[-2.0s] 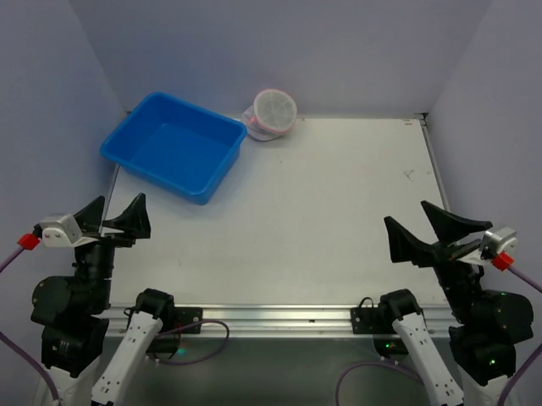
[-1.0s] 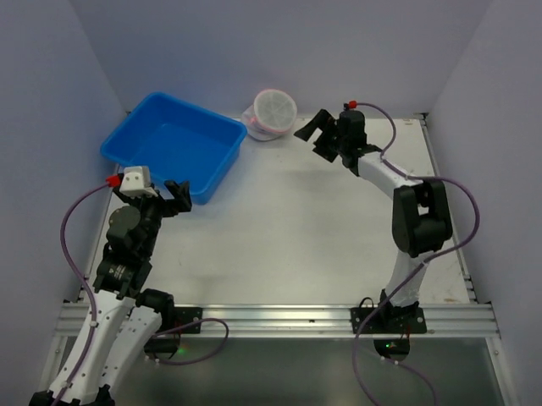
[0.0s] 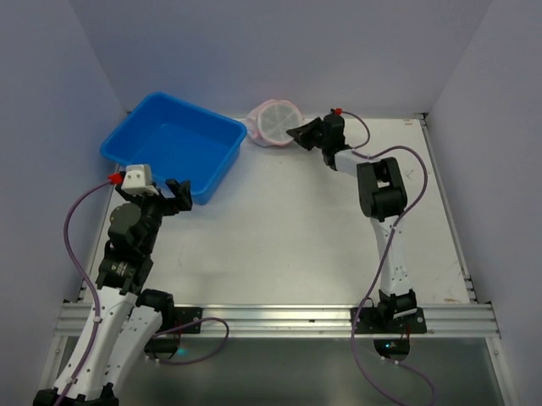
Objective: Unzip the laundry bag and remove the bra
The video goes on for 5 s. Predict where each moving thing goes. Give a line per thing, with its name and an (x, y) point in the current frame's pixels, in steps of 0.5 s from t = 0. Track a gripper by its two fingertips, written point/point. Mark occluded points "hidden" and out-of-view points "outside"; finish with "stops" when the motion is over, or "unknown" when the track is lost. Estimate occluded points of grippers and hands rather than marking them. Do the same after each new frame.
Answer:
white mesh laundry bag with pink zipper: (274, 123) (280, 185) (277, 214) (276, 223) (271, 228) (269, 225) (268, 222) stops
robot's left gripper: (156, 182)/(188, 180) (189, 186)/(215, 191) (229, 222)/(248, 224) (251, 234)/(263, 234) (257, 230)/(257, 230) (257, 225)/(257, 225) (256, 221)/(256, 221) stops
robot's right gripper: (289, 132)/(289, 132) (301, 173)/(301, 173) (288, 222)/(289, 222) (288, 225)/(288, 226) (289, 222)/(300, 223) (301, 222)/(308, 220) (274, 249)/(280, 246) (267, 243)/(274, 240) (266, 241)/(273, 238) (264, 241)/(271, 237) (264, 241)/(269, 239)

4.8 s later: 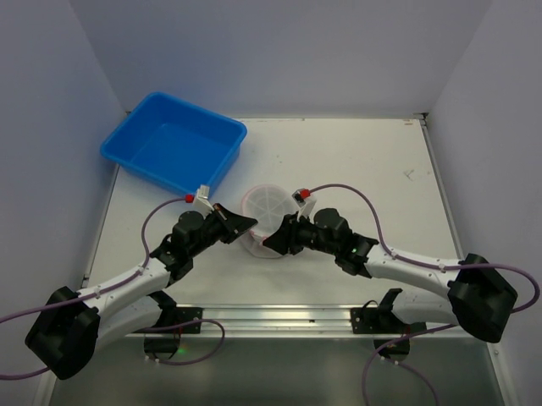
white mesh laundry bag with pink zipper: (268, 221) (268, 221) (268, 223) (272, 212) (274, 207) (275, 206) (278, 203) (277, 207) (276, 211) stops
robot's left gripper: (256, 221)/(256, 221) (256, 221)/(256, 221) (250, 222)/(250, 222) (254, 208)/(256, 207) (243, 197)/(264, 192) (263, 218)/(282, 210) (276, 208)/(276, 208) (272, 211)/(272, 211) (272, 213)/(272, 213) (272, 213)/(272, 213) (261, 218)/(261, 218)
robot's right gripper: (264, 242)/(270, 239) (267, 239)/(267, 239) (298, 222)/(298, 222) (300, 229)/(300, 229) (294, 222)/(308, 220) (298, 214)/(321, 214) (293, 225)/(309, 222) (288, 229)/(298, 225) (286, 229)/(294, 226) (289, 226)/(290, 225) (307, 219)/(308, 219)

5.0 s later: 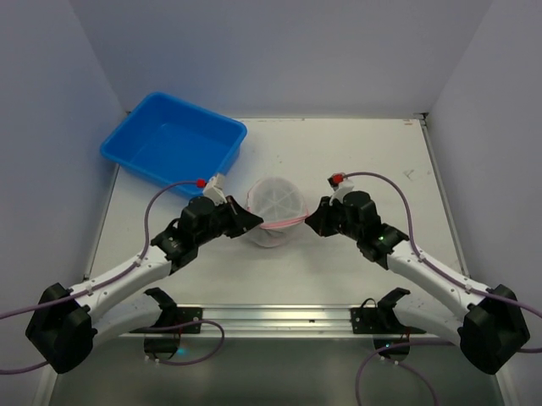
white mesh laundry bag with pink zipper: (274, 212) (279, 205) (282, 204) (276, 205) (283, 201) (286, 201) (284, 203) (276, 208) (272, 219) stops
robot's left gripper: (260, 219)/(260, 219) (260, 194)/(275, 191) (254, 209)/(271, 203) (267, 211)/(267, 211) (263, 202)/(264, 202) (250, 194)/(272, 188) (263, 212)/(270, 209) (257, 212)/(257, 212) (245, 234)/(257, 232) (225, 223)/(244, 219) (215, 238)/(233, 232)
robot's right gripper: (308, 219)/(309, 219) (289, 232)/(290, 232) (269, 228)/(270, 228) (282, 225)/(283, 224) (304, 218)/(305, 218) (272, 230)/(273, 230) (267, 225)/(268, 225) (307, 222)/(308, 222) (308, 218)/(309, 218) (299, 205)/(321, 199) (246, 224)/(269, 210)

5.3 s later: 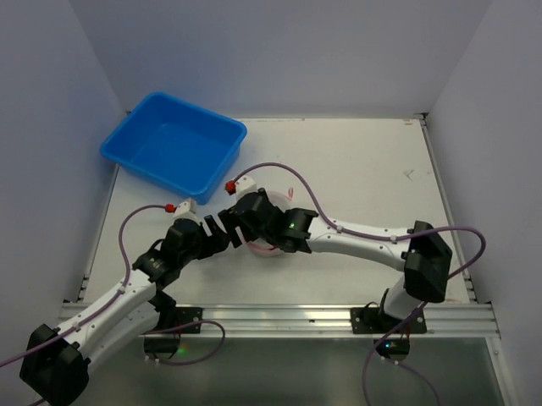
white mesh laundry bag with pink zipper: (271, 223) (273, 222) (280, 219) (289, 221) (301, 229) (307, 233) (306, 233) (306, 232) (304, 229) (299, 227) (299, 227)
robot's left gripper: (210, 243)/(229, 237) (209, 244)/(228, 237) (220, 241)/(238, 235) (227, 228)/(245, 223) (230, 214)/(249, 211) (242, 205)/(264, 205) (256, 199)/(279, 202) (266, 203)/(289, 207) (276, 205)/(299, 211) (271, 211)/(295, 216) (281, 218)/(281, 218)
robot's right gripper: (231, 230)/(255, 215) (251, 221)/(252, 221) (255, 217)/(255, 217) (312, 208)/(314, 208) (331, 228)/(358, 236) (332, 219)/(360, 229) (309, 214)/(325, 216) (300, 219)/(313, 220) (308, 217)/(308, 217) (301, 217)/(301, 217) (300, 219)/(300, 219)

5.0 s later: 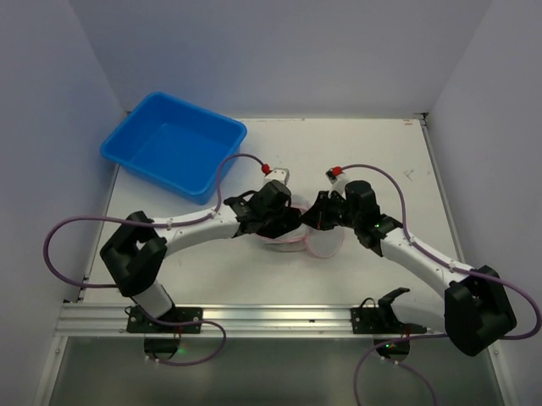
black bra: (279, 220) (279, 217) (283, 183) (210, 117) (163, 144) (169, 141) stops
robot's left gripper: (280, 218)/(280, 218) (282, 224)/(282, 224) (281, 169)/(281, 169) (188, 77)/(188, 77) (154, 134)/(154, 134) (153, 145)/(172, 129) (229, 152)/(251, 148) (282, 225)/(302, 231) (270, 222)/(297, 230) (267, 212)/(296, 218) (274, 220)/(299, 226)

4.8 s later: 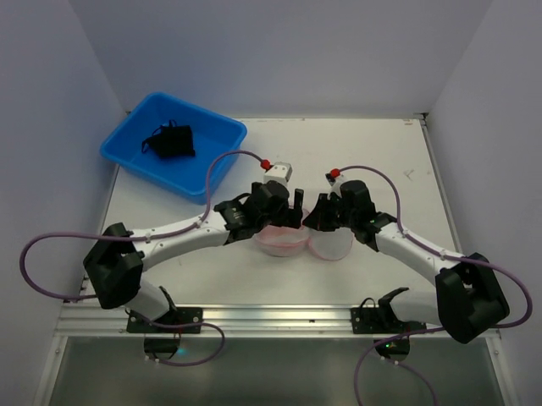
pink bra: (282, 233) (283, 233) (284, 233) (289, 215) (294, 174) (224, 112) (209, 134) (196, 158) stops
robot's left gripper: (273, 208)/(301, 214) (271, 223)/(298, 228) (281, 228)/(281, 228) (288, 209)/(288, 209) (285, 160)/(285, 160) (215, 102)/(215, 102) (184, 133)/(184, 133) (185, 139)/(213, 133) (222, 183)/(247, 182) (244, 214)/(266, 213) (244, 223)/(259, 222)
robot's right gripper: (304, 222)/(304, 222) (304, 223)/(304, 223) (304, 223)/(304, 223) (305, 224)/(305, 224) (304, 231)/(304, 231) (305, 231)/(305, 231) (305, 231)/(305, 231) (299, 221)/(300, 221) (291, 204)/(311, 202) (337, 225)/(359, 236) (334, 223)/(351, 235)

